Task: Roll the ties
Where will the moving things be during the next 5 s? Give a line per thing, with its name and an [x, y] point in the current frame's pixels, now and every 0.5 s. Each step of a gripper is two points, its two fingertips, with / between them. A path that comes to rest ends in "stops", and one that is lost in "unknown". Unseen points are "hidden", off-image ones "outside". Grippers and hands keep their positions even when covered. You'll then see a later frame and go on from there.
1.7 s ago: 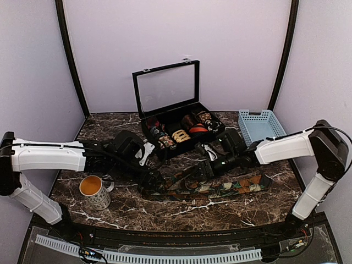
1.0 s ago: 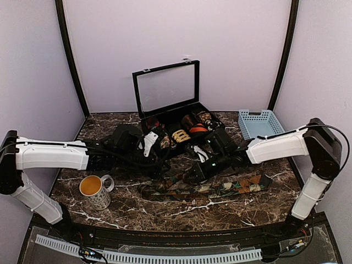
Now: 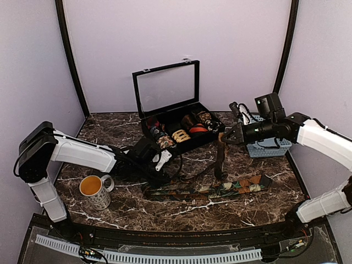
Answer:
green and brown patterned tie: [212, 188] [210, 188] [209, 188] [206, 188] [205, 186] [201, 178] [199, 174] [200, 176] [201, 182] [202, 187] [204, 184]
robot's left gripper: [163, 174]/[170, 181] [165, 179]/[168, 182] [155, 180]/[155, 180] [148, 176]/[148, 176] [144, 172]/[149, 175] [151, 155]/[162, 167] [171, 148]/[180, 166] [190, 145]/[193, 149] [176, 148]/[176, 148] [156, 176]/[156, 176] [155, 183]/[155, 183]
robot's right gripper: [222, 139]/[223, 139] [227, 152]/[237, 152] [195, 176]/[203, 173] [198, 185]/[209, 179] [190, 159]/[191, 159] [183, 113]/[183, 114] [184, 105]/[184, 106] [182, 108]/[182, 108] [201, 137]/[208, 134] [180, 163]/[182, 150] [159, 188]/[156, 177]

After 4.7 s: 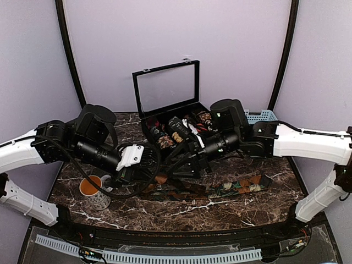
green and brown patterned tie: [202, 189] [205, 179] [207, 170] [211, 166] [216, 170] [218, 174] [215, 179] [213, 185] [212, 186] [211, 186] [207, 186]
robot's left gripper: [155, 182]/[155, 182] [154, 183]/[154, 183] [136, 137]/[144, 155] [155, 166]/[162, 174] [164, 179]/[164, 179] [151, 178]/[151, 178] [137, 179]/[137, 179] [141, 168]/[146, 178] [196, 165]/[201, 173] [195, 181]/[195, 181] [148, 175]/[152, 185]
robot's right gripper: [168, 176]/[167, 162] [158, 188]/[157, 186] [192, 103]/[193, 102] [243, 74]/[244, 75] [267, 83]/[268, 84] [298, 109]/[301, 111] [271, 140]/[290, 152] [234, 152]/[251, 160] [225, 155]/[239, 164] [228, 158]/[242, 168] [232, 159]/[245, 169]

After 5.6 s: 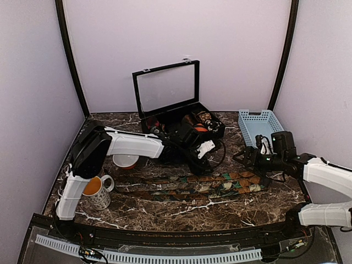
green and brown patterned tie: [205, 186] [202, 188] [194, 191] [194, 191] [194, 191] [194, 191] [188, 191] stops
robot's left gripper: [208, 164]/[213, 172] [186, 184]/[186, 184] [183, 170]/[186, 177] [194, 180]/[196, 185] [181, 169]/[183, 173] [189, 180]/[191, 186] [184, 176]/[185, 179] [188, 175]/[191, 183] [191, 176]/[193, 180] [183, 180]/[183, 180] [187, 191]/[187, 192]
robot's right gripper: [234, 157]/[245, 167] [234, 161]/[245, 170] [233, 165]/[244, 174] [233, 165]/[244, 173] [233, 166]/[244, 174] [233, 167]/[244, 175] [233, 168]/[244, 176] [233, 169]/[244, 177] [231, 174]/[238, 179] [221, 189]/[225, 191] [223, 182]/[228, 185]

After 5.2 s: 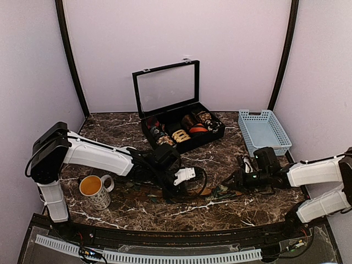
green and brown patterned tie: [188, 193] [188, 193] [188, 193] [189, 194] [190, 193] [192, 193] [193, 192] [193, 192] [195, 191] [209, 188] [209, 188]
robot's left gripper: [187, 195]/[187, 195] [190, 196]/[190, 196] [196, 197]/[196, 197] [201, 196]/[201, 196] [205, 196]/[205, 196] [196, 181]/[200, 192] [166, 149]/[181, 164] [146, 143]/[163, 154] [149, 147]/[165, 160] [174, 162]/[181, 172] [188, 177]/[192, 183]
robot's right gripper: [223, 183]/[229, 186] [223, 185]/[229, 188] [222, 186]/[228, 189] [222, 187]/[227, 189] [225, 188]/[226, 189] [240, 185]/[240, 185] [231, 175]/[243, 179] [186, 182]/[196, 183] [188, 191]/[195, 193] [220, 185]/[227, 187] [222, 179]/[229, 181]

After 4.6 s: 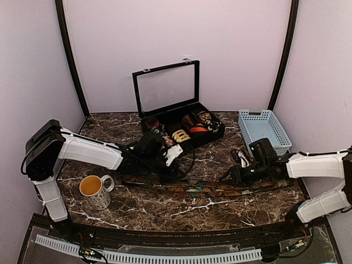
green and brown patterned tie: [209, 188] [209, 188] [209, 188] [211, 188] [212, 189] [213, 189] [218, 190] [231, 187] stops
robot's left gripper: [180, 168]/[185, 177] [189, 179]/[192, 185] [196, 184]/[196, 184] [196, 184]/[196, 184] [189, 187]/[192, 196] [183, 184]/[186, 196] [185, 193]/[187, 198] [206, 190]/[208, 193] [198, 184]/[206, 199] [172, 181]/[181, 199] [170, 185]/[175, 194]
robot's right gripper: [220, 181]/[227, 182] [223, 180]/[229, 181] [225, 179]/[232, 181] [225, 181]/[231, 183] [225, 181]/[231, 183] [225, 180]/[231, 182] [232, 172]/[238, 176] [240, 166]/[245, 170] [235, 165]/[241, 170] [225, 169]/[231, 175] [224, 168]/[229, 173]

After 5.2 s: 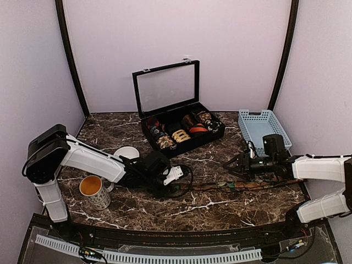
robot's left gripper: [171, 183]/[175, 192] [148, 149]/[165, 167] [118, 138]/[139, 144] [118, 143]/[139, 149] [119, 146]/[140, 152] [128, 151]/[148, 159] [129, 151]/[149, 160] [132, 150]/[152, 160] [134, 149]/[154, 159] [138, 150]/[157, 160] [150, 160]/[165, 174]
robot's right gripper: [223, 166]/[229, 172] [196, 166]/[203, 173] [147, 170]/[156, 179] [136, 177]/[146, 188] [132, 173]/[143, 185] [149, 170]/[159, 180] [152, 179]/[161, 189] [180, 166]/[186, 177] [191, 179]/[197, 190] [207, 162]/[212, 173] [212, 177]/[217, 187]

